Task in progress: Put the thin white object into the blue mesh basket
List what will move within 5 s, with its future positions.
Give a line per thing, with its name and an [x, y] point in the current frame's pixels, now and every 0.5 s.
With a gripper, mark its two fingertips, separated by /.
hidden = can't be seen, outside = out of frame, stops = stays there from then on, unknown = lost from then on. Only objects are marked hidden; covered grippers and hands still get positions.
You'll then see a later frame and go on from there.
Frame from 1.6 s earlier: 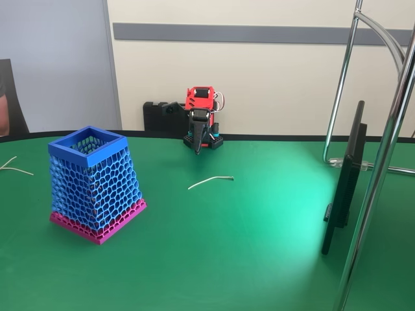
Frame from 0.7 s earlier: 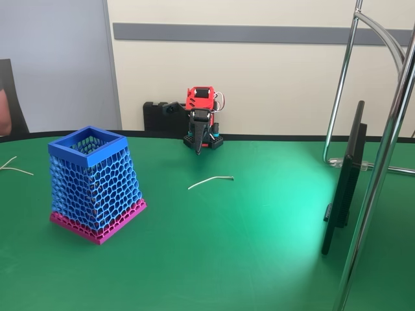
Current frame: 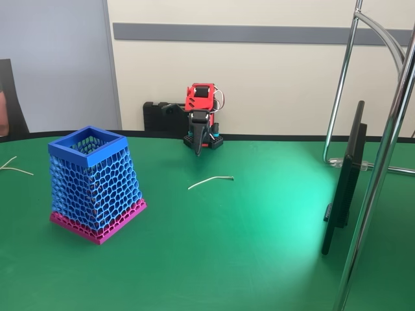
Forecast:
gripper: [197, 157]/[197, 157] [209, 158]/[209, 158] [215, 163]/[215, 164] [221, 170]/[221, 171] [225, 174]/[225, 176] [226, 177]/[227, 179] [228, 177]/[228, 179] [228, 178]/[228, 180] [228, 178]/[228, 180] stops

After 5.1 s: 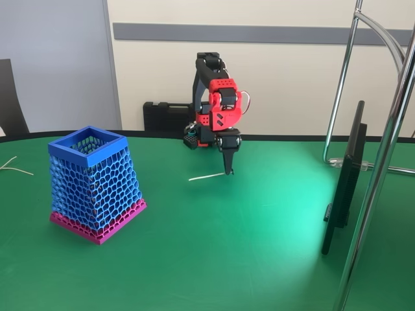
white candle wick with metal tab: [211, 176] [181, 144] [150, 113] [124, 107] [98, 115] [80, 105] [62, 126] [48, 243] [44, 244] stops
gripper: [227, 176]/[228, 176] [221, 158]/[221, 158] [175, 120]/[174, 119] [143, 107]/[142, 106] [109, 114]/[108, 113] [94, 112]/[85, 106] [78, 110]/[56, 94] [97, 120]/[73, 102] [157, 91]/[139, 71] [216, 102]/[214, 85] [214, 123]/[215, 120]

